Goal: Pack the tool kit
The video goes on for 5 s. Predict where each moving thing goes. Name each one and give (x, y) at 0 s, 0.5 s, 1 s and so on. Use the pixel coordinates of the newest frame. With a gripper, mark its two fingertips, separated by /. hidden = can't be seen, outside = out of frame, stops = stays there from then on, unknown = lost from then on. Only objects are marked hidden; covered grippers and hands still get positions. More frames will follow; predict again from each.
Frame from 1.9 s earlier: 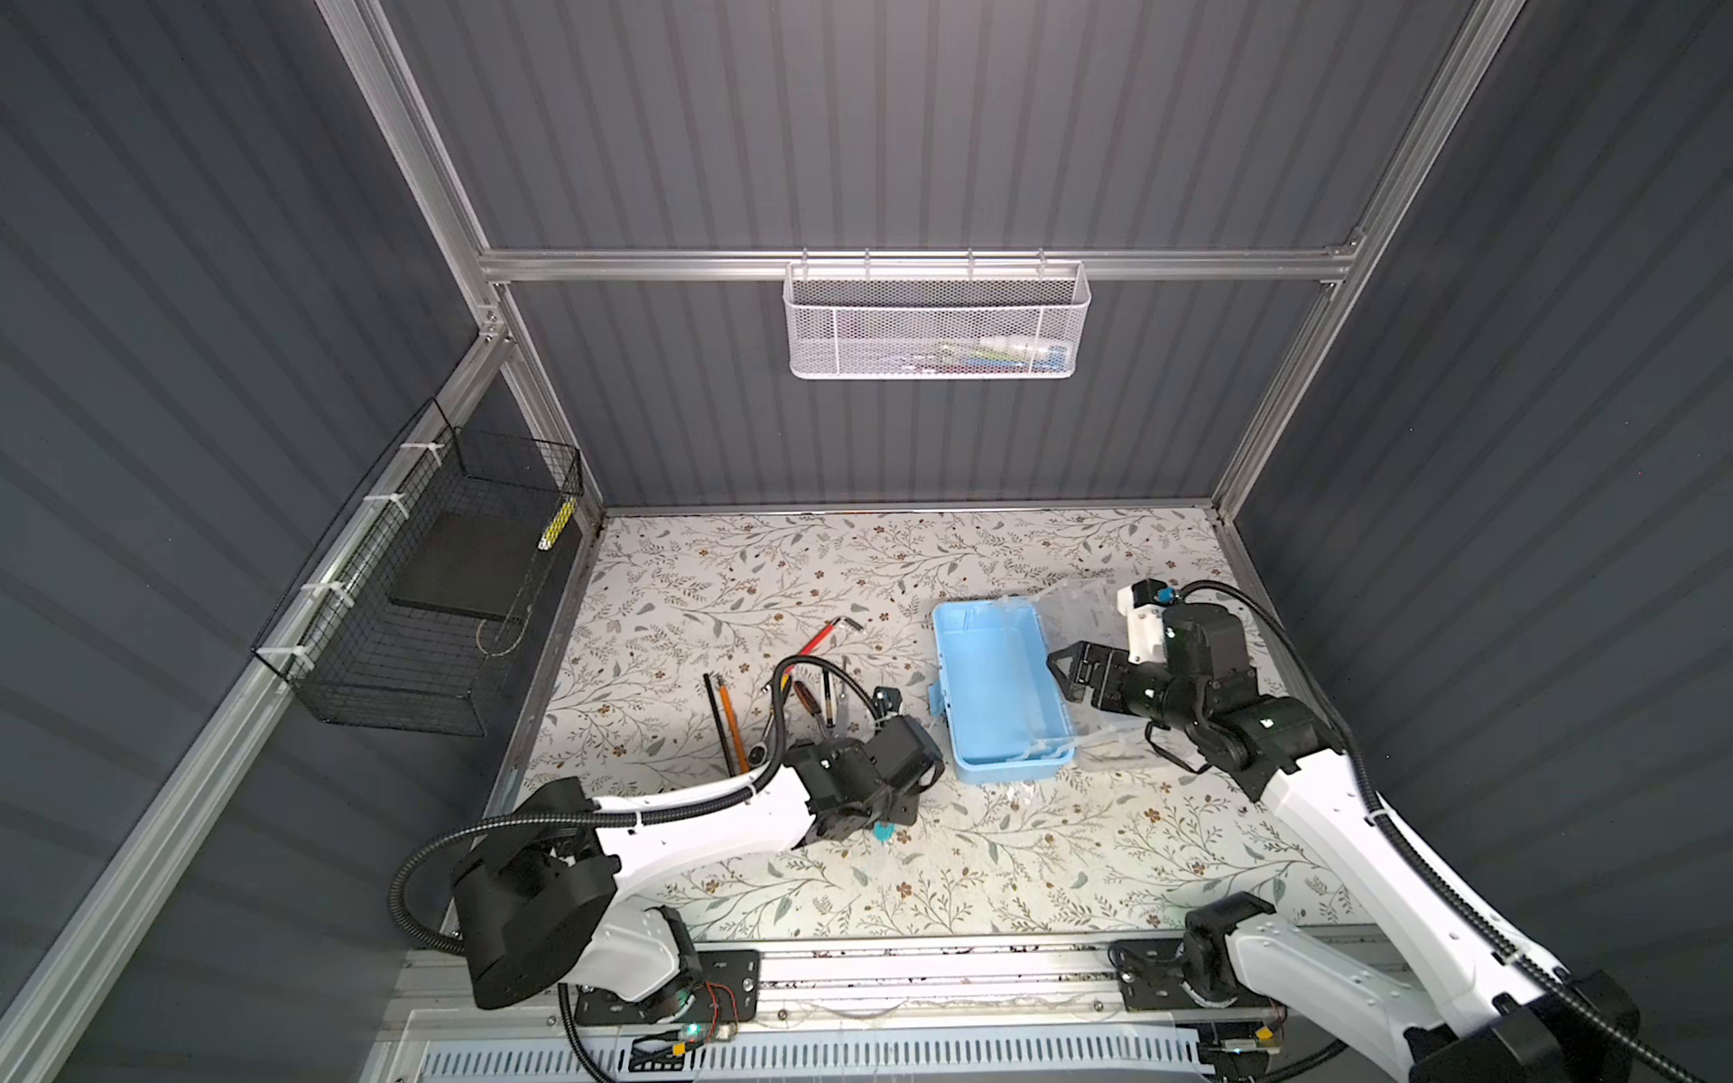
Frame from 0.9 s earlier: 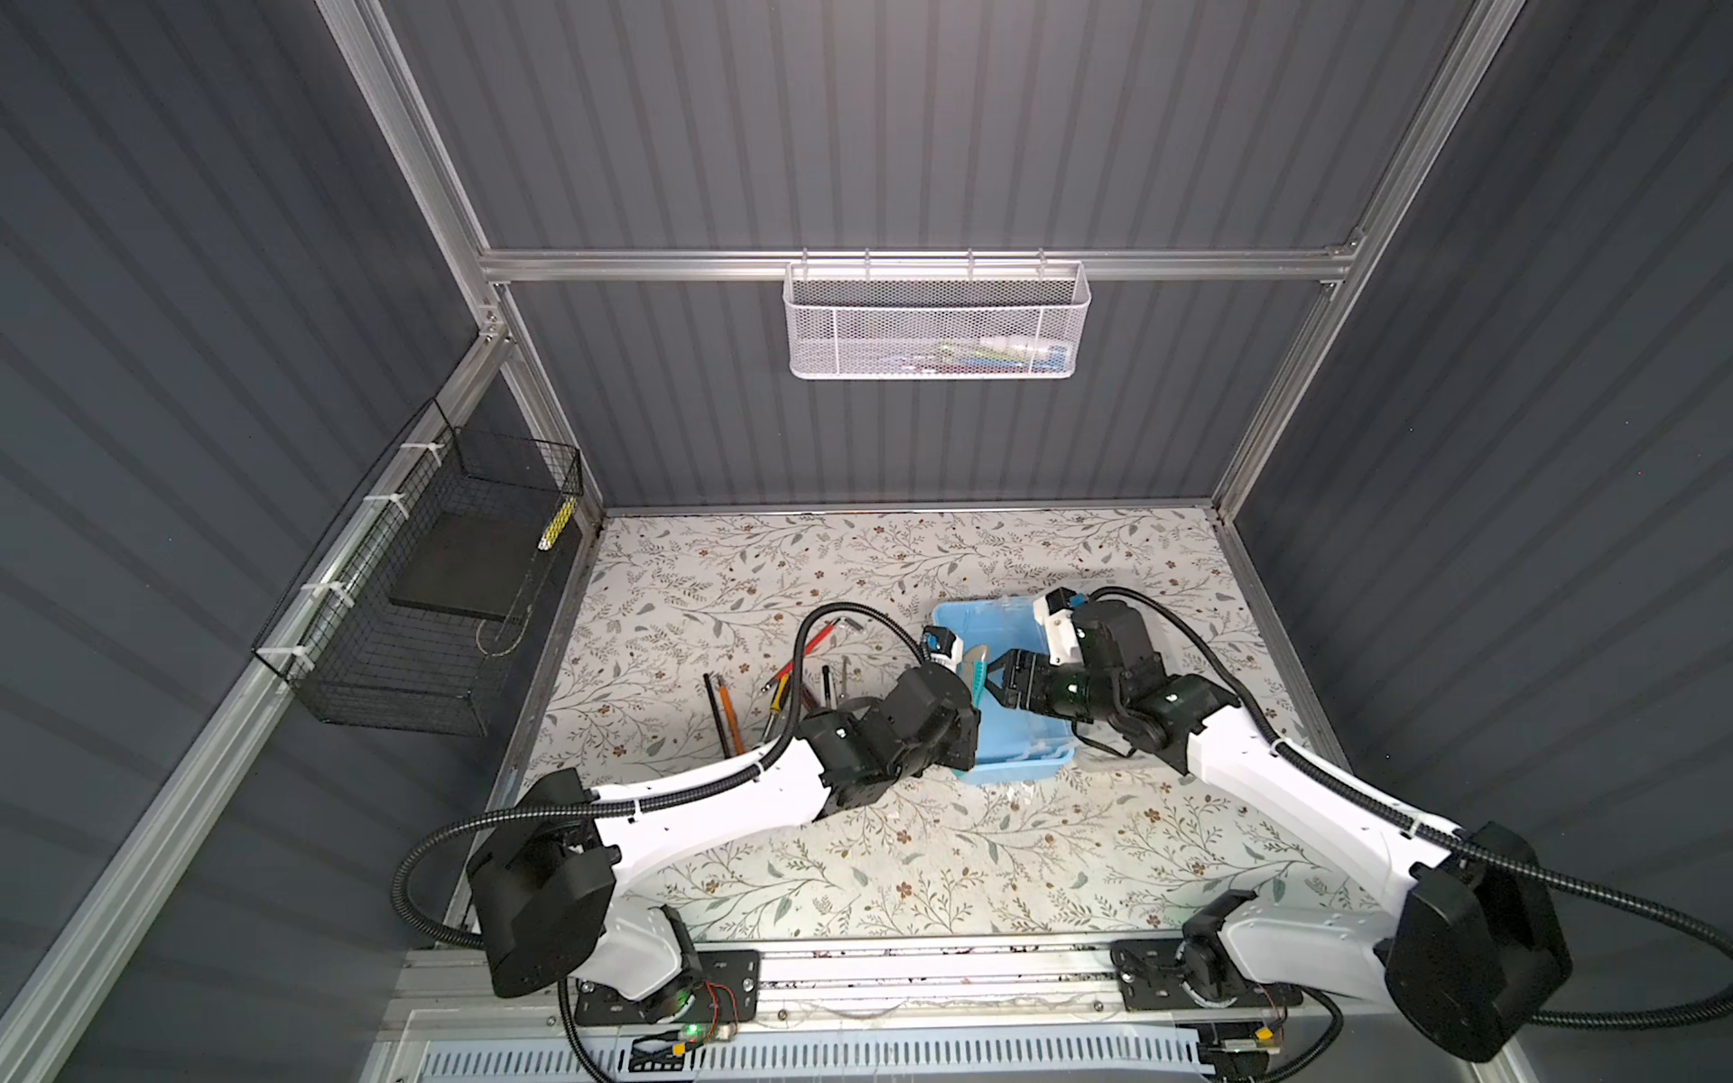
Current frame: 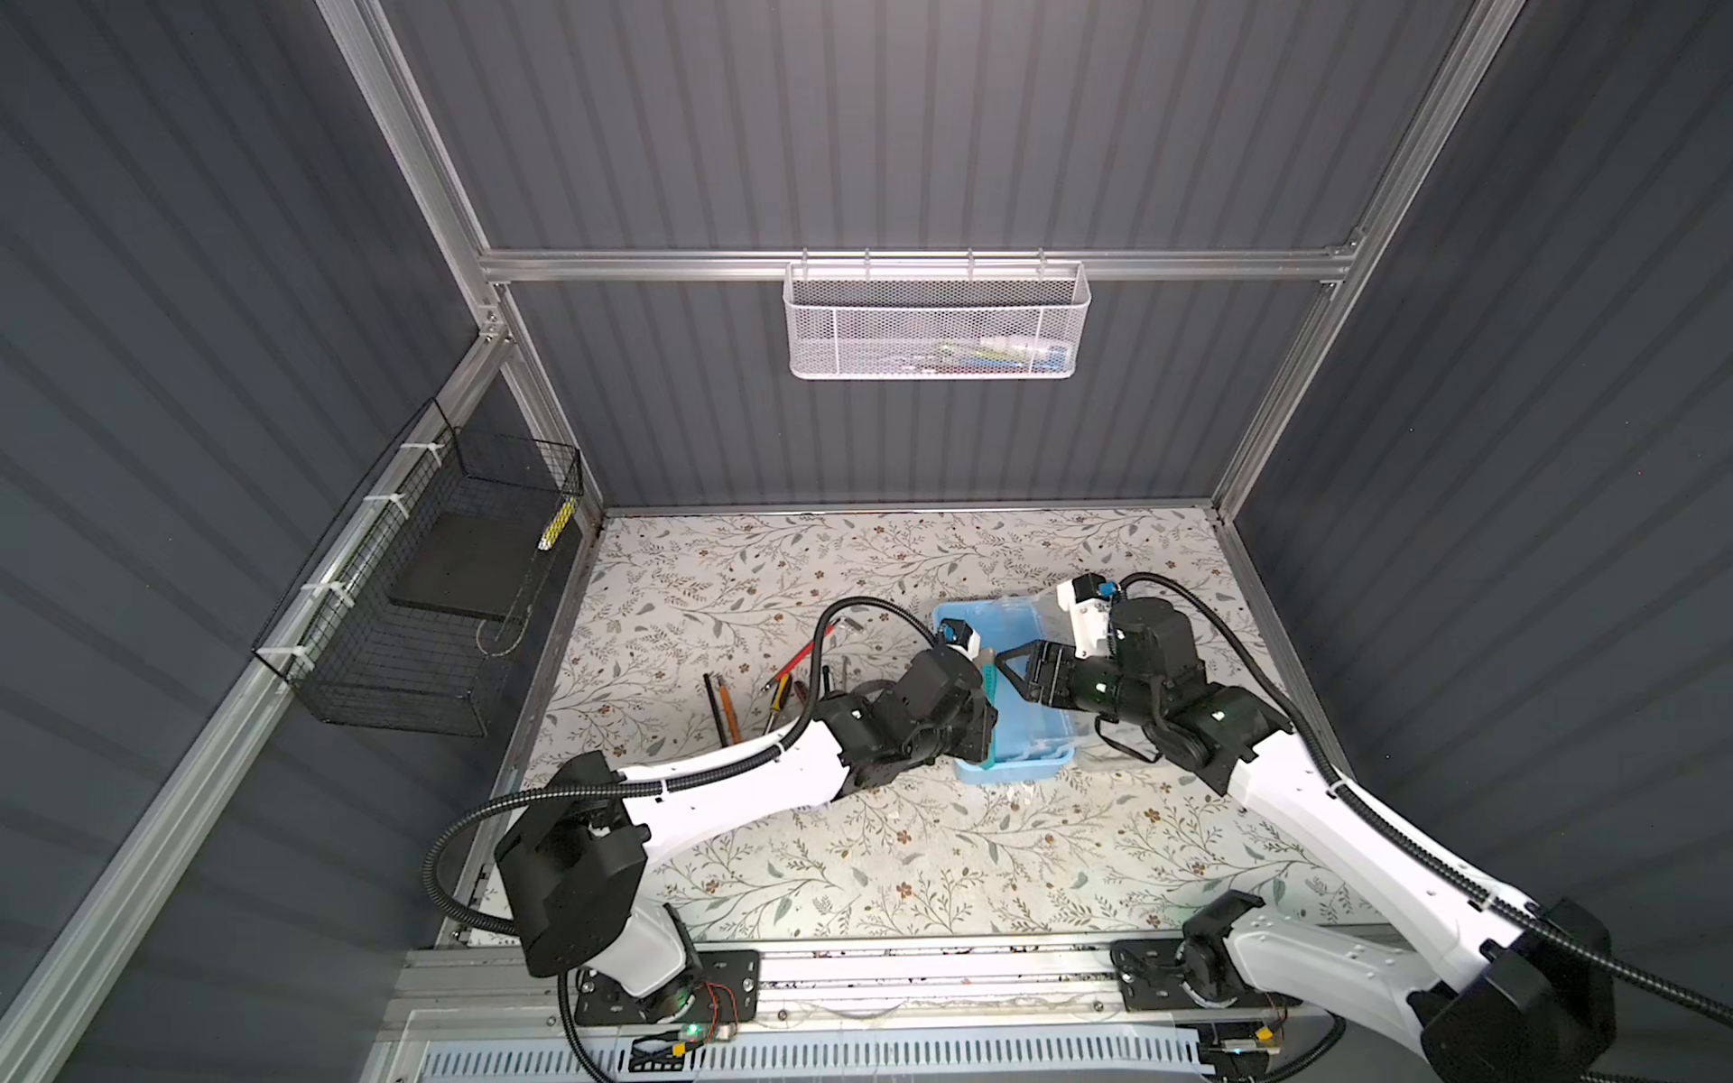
teal utility knife: (991, 712) (999, 713) (1010, 717) (1010, 719) (1037, 702) (1083, 671) (1107, 653) (1101, 654) stops
robot's left gripper: (974, 712)/(993, 716) (989, 711)/(1008, 715) (1000, 710)/(1018, 714) (996, 708)/(1021, 713) (968, 695)/(1024, 705) (917, 702)/(984, 710) (904, 708)/(970, 716) (893, 707)/(960, 714) (892, 707)/(958, 713) (888, 711)/(954, 717) (868, 713)/(934, 717)
robot's right gripper: (996, 659)/(1026, 662) (988, 666)/(1013, 667) (982, 668)/(998, 669) (989, 669)/(996, 669) (1021, 654)/(1028, 654) (1071, 625)/(1079, 625) (1083, 600)/(1090, 599) (1077, 606)/(1086, 605) (1069, 605)/(1094, 604) (1078, 611)/(1109, 615) (1079, 632)/(1104, 636)

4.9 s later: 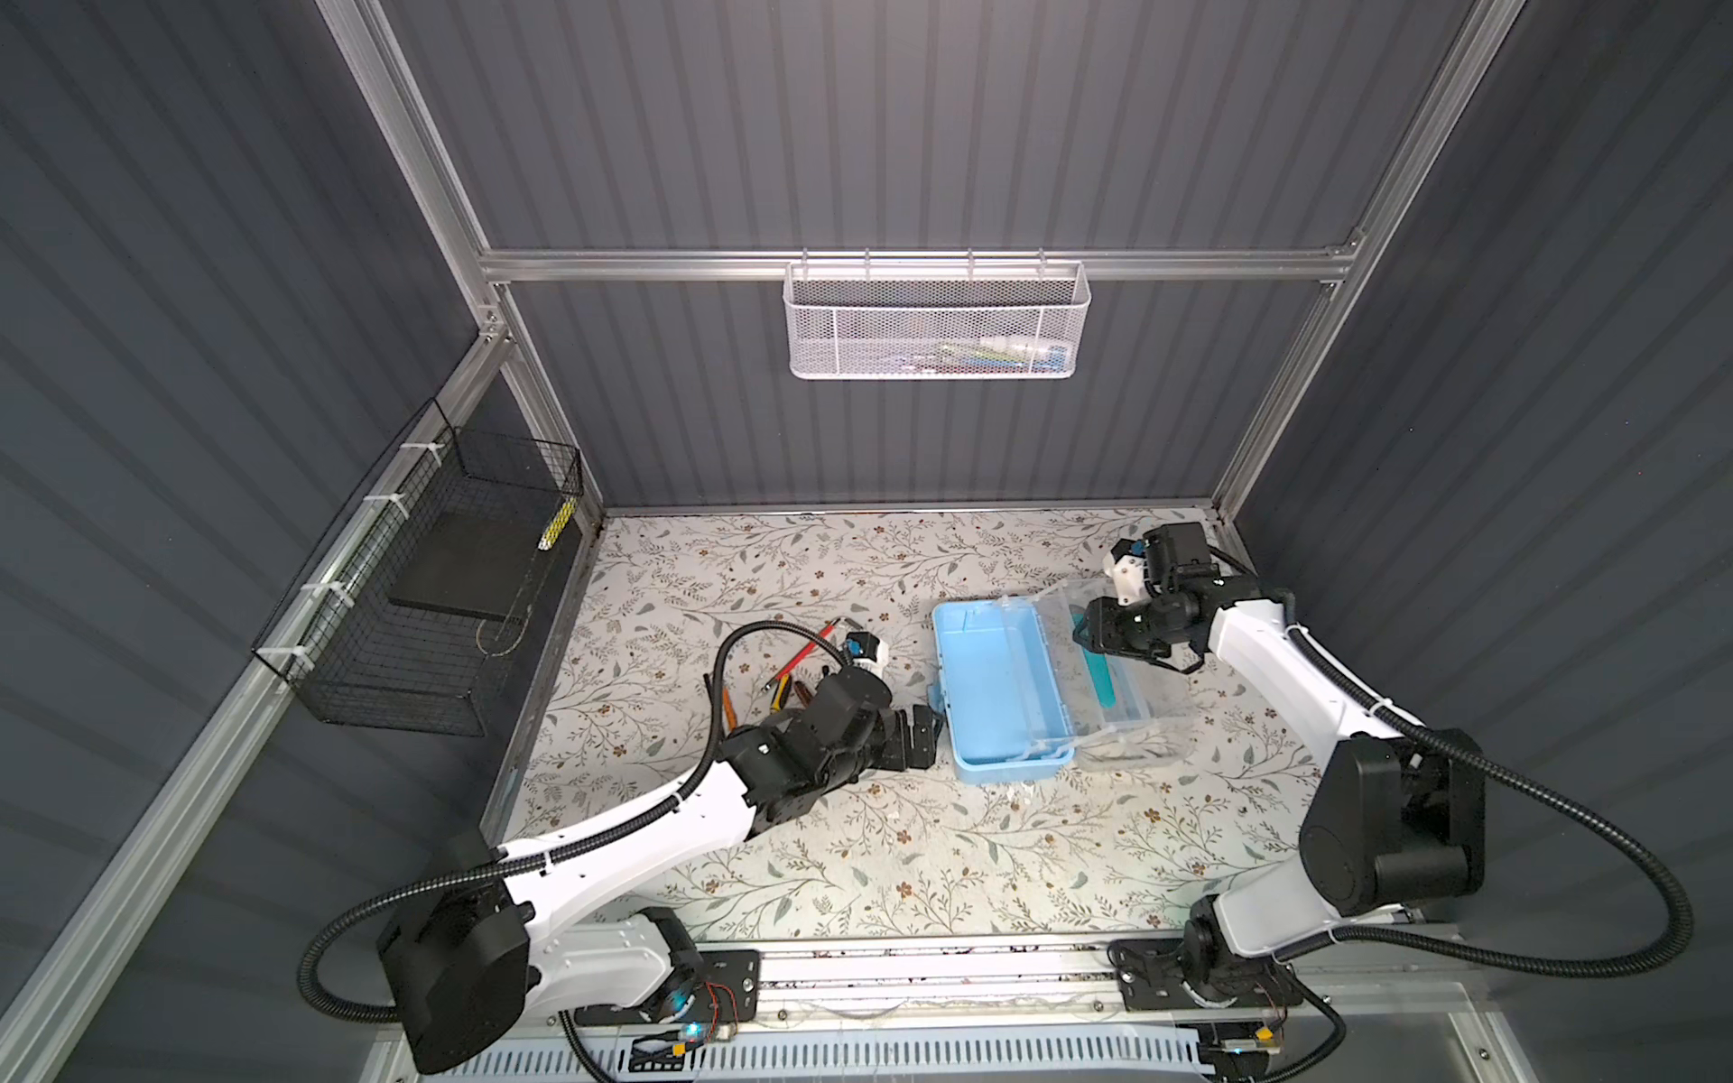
white pen-shaped tool: hidden hidden hidden (826, 699) (826, 699) (826, 699) (826, 699) (836, 684) (856, 656) (905, 644) (943, 650)
robot's left gripper: (872, 715)/(939, 720) (863, 720)/(930, 722) (775, 720)/(843, 708) (768, 725)/(823, 716) (806, 684)/(842, 682) (815, 683)/(837, 682) (815, 692)/(836, 691) (816, 694)/(830, 693) (829, 674)/(842, 673) (906, 648)/(919, 650) (942, 640)/(955, 642)
robot's right gripper: (1076, 630)/(1102, 634) (1083, 632)/(1117, 637) (1087, 623)/(1126, 627) (1085, 628)/(1127, 632) (1085, 627)/(1128, 632) (1090, 626)/(1136, 630) (1089, 627)/(1136, 631) (1088, 627)/(1137, 630) (1074, 628)/(1118, 629) (1009, 625)/(1036, 626) (972, 627)/(995, 628)

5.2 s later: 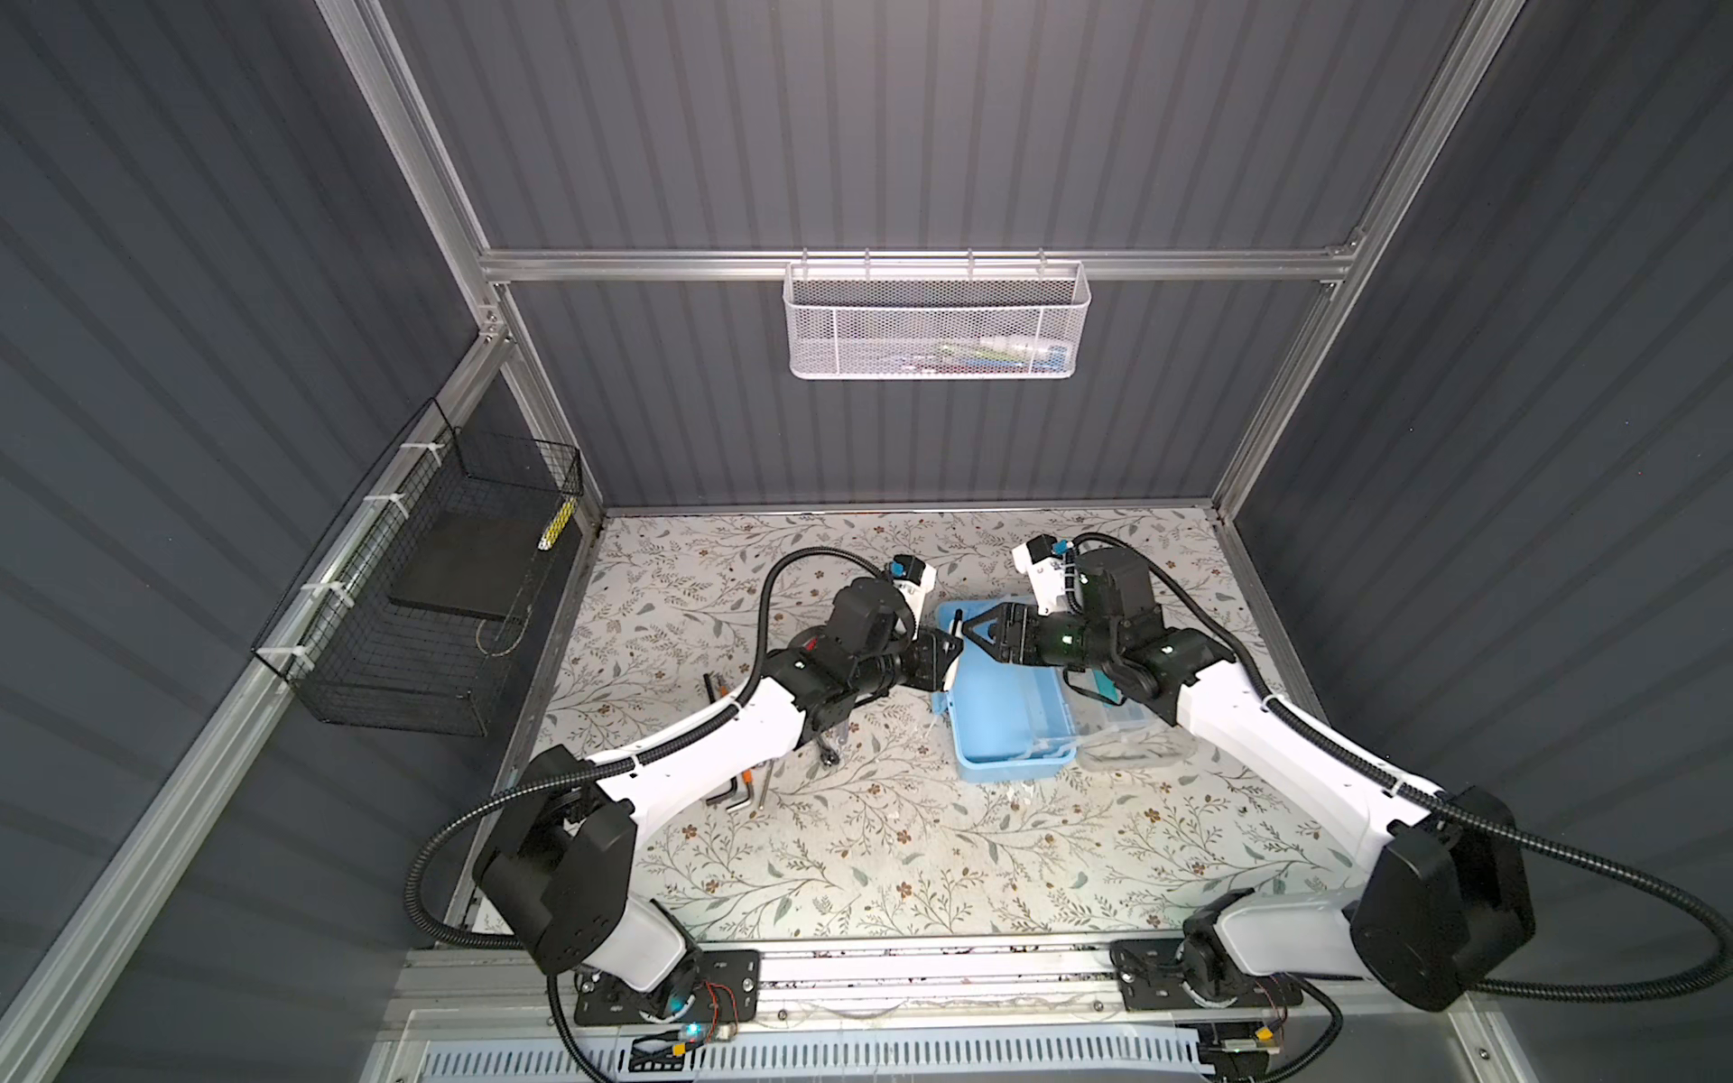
white pen-shaped tool: (953, 653) (958, 655) (962, 656) (976, 657) (1030, 655) (1118, 655) (1121, 670) stops
robot's left gripper: (947, 642)/(959, 644) (956, 645)/(968, 647) (961, 641)/(974, 643) (956, 643)/(977, 647) (907, 640)/(968, 651) (881, 669)/(944, 678) (877, 670)/(939, 680) (875, 670)/(938, 680) (873, 669)/(935, 678) (830, 694)/(884, 690) (826, 716)/(863, 714)
robot's right gripper: (964, 627)/(987, 627) (954, 624)/(972, 624) (953, 616)/(962, 617) (958, 622)/(962, 622) (1042, 605)/(1047, 605) (1111, 617)/(1117, 616) (1109, 632)/(1116, 632) (1094, 644)/(1126, 641) (1092, 638)/(1136, 637) (1092, 623)/(1140, 623) (1095, 621)/(1144, 621)

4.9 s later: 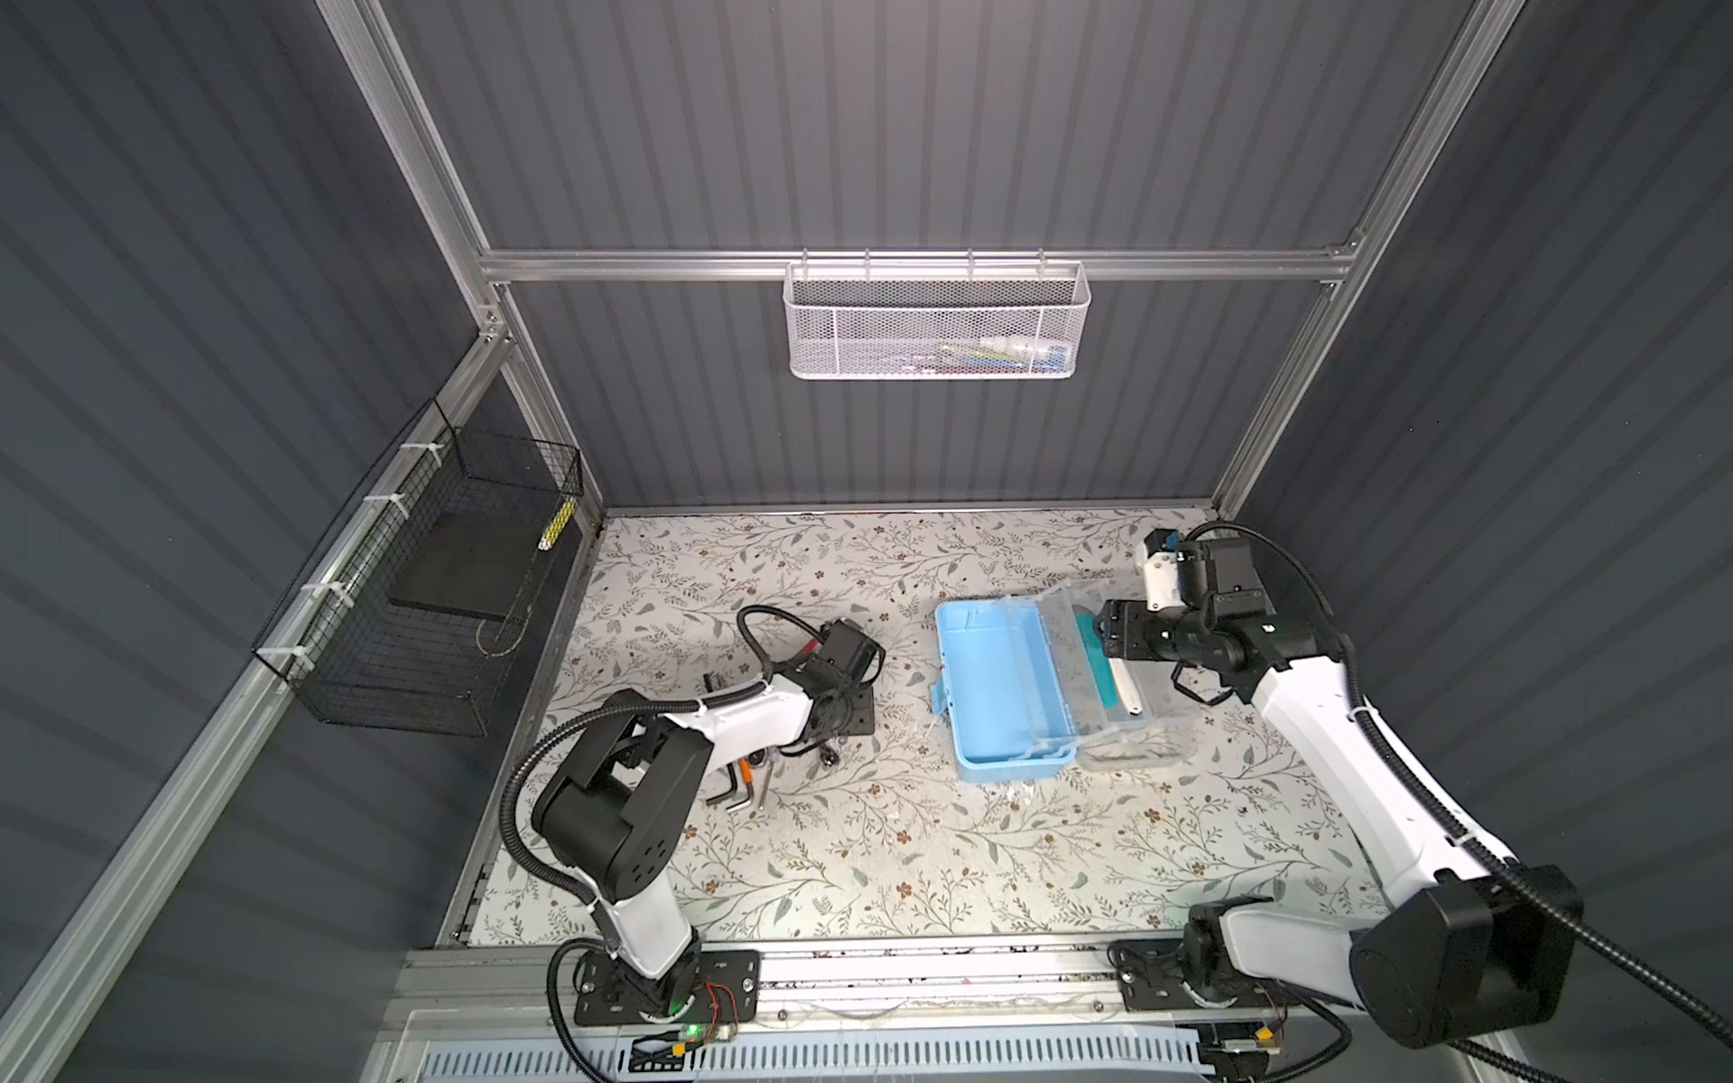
short metal bar: hidden hidden hidden hidden (977, 671) (1014, 662) (1131, 642) (1140, 667) stops
robot's left gripper: (827, 715)/(865, 713) (839, 715)/(853, 715) (894, 684)/(903, 684) (956, 666)/(964, 667) (981, 670)/(989, 671) (957, 664)/(1002, 670) (839, 672)/(905, 672) (770, 717)/(840, 710) (730, 751)/(795, 738) (749, 771)/(784, 764) (770, 769)/(785, 766)
robot's right gripper: (1095, 621)/(1144, 621) (1095, 623)/(1145, 623) (1053, 626)/(1086, 630) (982, 630)/(1006, 636) (964, 624)/(976, 628) (988, 629)/(990, 629) (1134, 602)/(1136, 602) (1143, 629)/(1145, 629) (1117, 617)/(1157, 618) (1116, 593)/(1165, 596) (1118, 588)/(1170, 592)

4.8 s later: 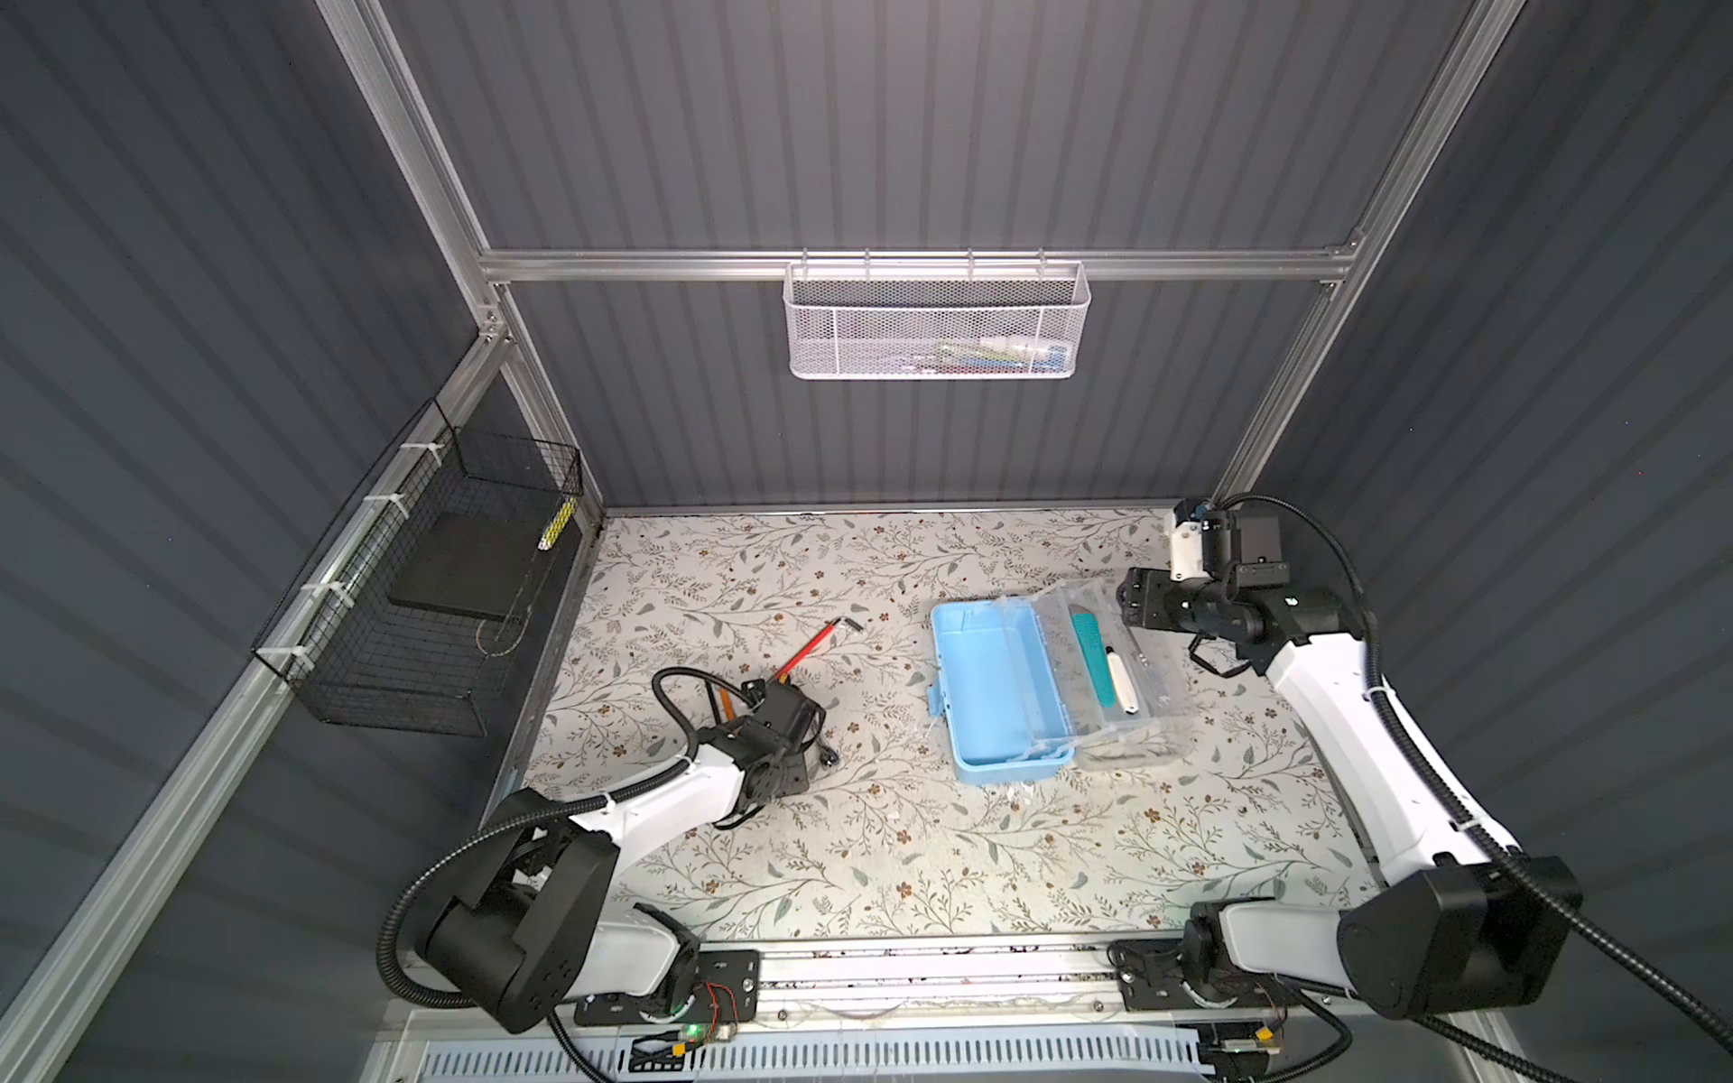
long silver rod: (772, 764) (788, 747) (804, 731) (872, 701) (934, 692) (971, 687) (981, 685) (1067, 667) (1138, 663) (1148, 670) (1148, 673)
robot's left gripper: (758, 775)/(786, 770) (791, 762)/(794, 762) (803, 737)/(805, 737) (879, 704)/(882, 704) (955, 695)/(958, 695) (979, 686)/(981, 686) (984, 685)/(992, 686) (915, 683)/(979, 689) (864, 699)/(932, 703) (853, 706)/(921, 711) (848, 705)/(917, 710)
robot's right gripper: (1118, 590)/(1170, 593) (1116, 589)/(1169, 593) (1081, 601)/(1125, 604) (1002, 625)/(1031, 627) (971, 640)/(994, 642) (970, 643)/(986, 644) (973, 644)/(979, 644) (1066, 621)/(1074, 622) (1131, 615)/(1141, 615) stops

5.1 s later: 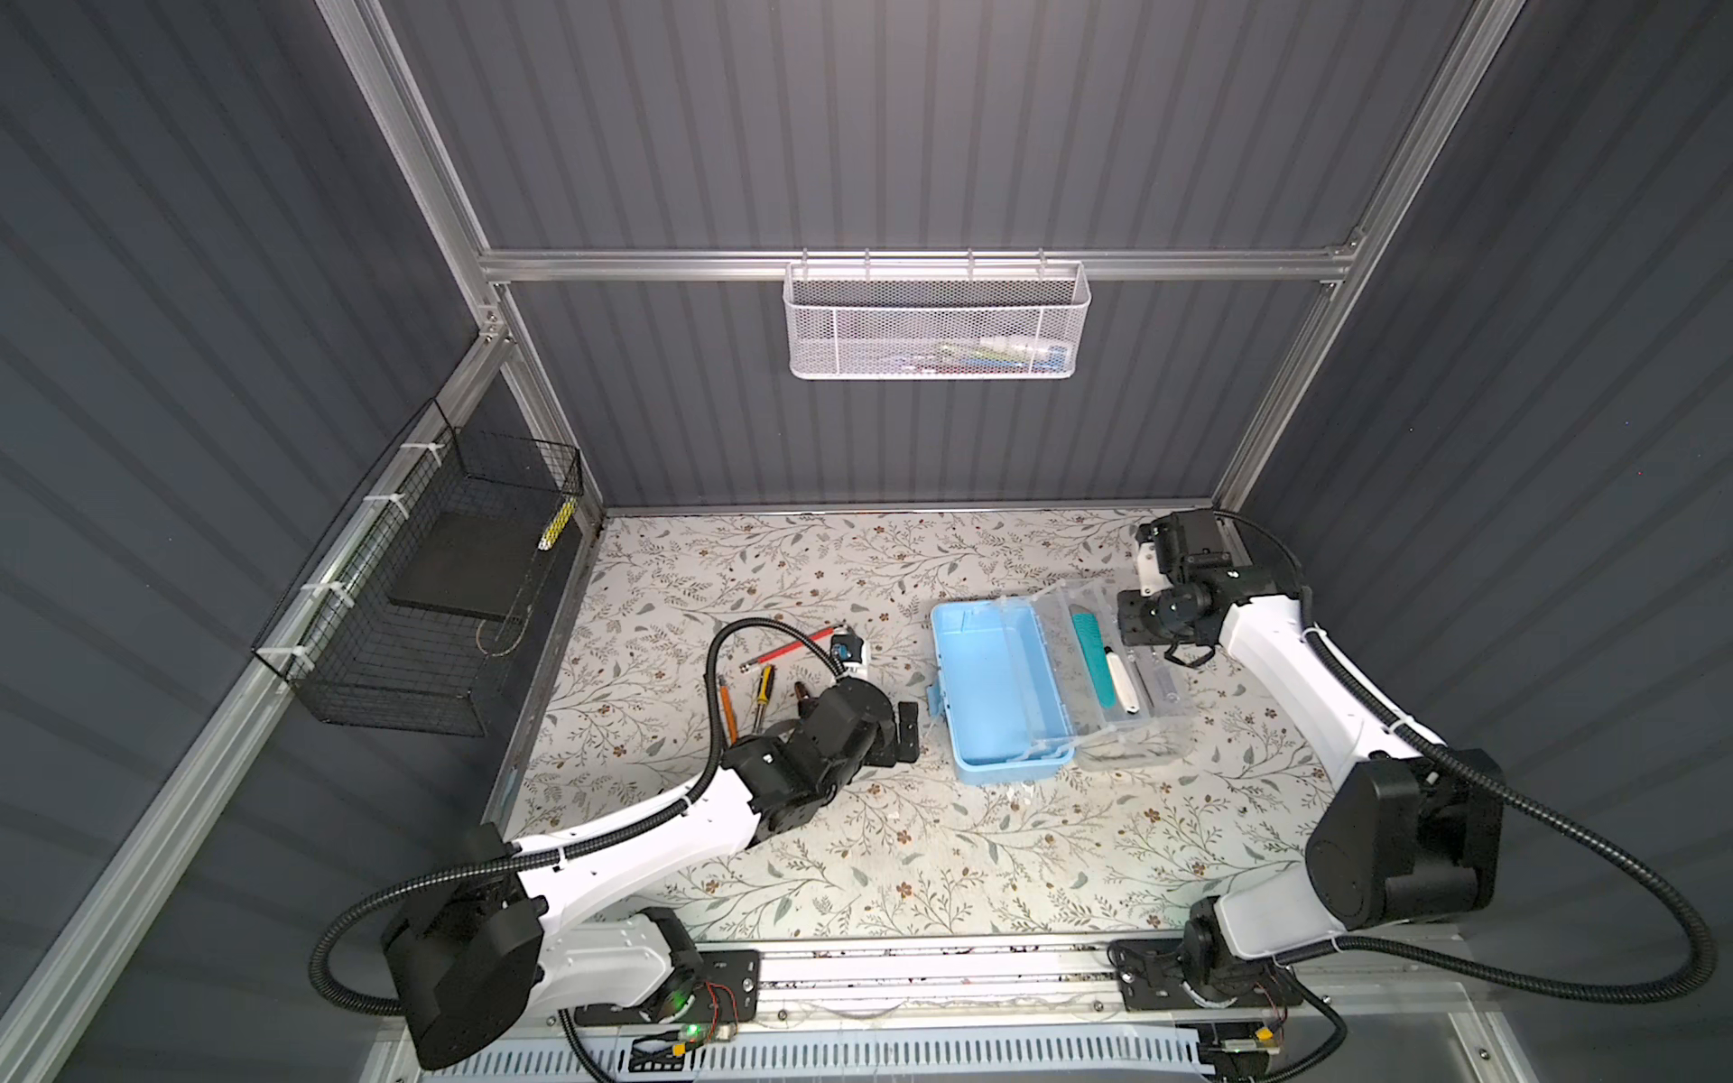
dark-handled ratchet wrench: (815, 720) hidden hidden (816, 720) (835, 718) (886, 690) (930, 687) (945, 682) (956, 680) (990, 667) (1043, 644)
robot's left gripper: (846, 705)/(915, 710) (799, 708)/(868, 701) (778, 730)/(839, 722) (803, 726)/(837, 724) (841, 724)/(844, 724) (893, 692)/(897, 693) (937, 687)/(941, 687) (951, 683)/(955, 684) (962, 676)/(965, 677) (926, 669)/(977, 679) (820, 687)/(888, 686)
robot's right gripper: (1122, 619)/(1151, 617) (1112, 613)/(1156, 614) (1103, 613)/(1148, 613) (1104, 616)/(1154, 617) (1103, 614)/(1151, 615) (1007, 624)/(1044, 623) (952, 641)/(984, 640) (934, 645)/(961, 645) (936, 645)/(947, 646) (962, 644)/(973, 643) (1025, 615)/(1037, 614)

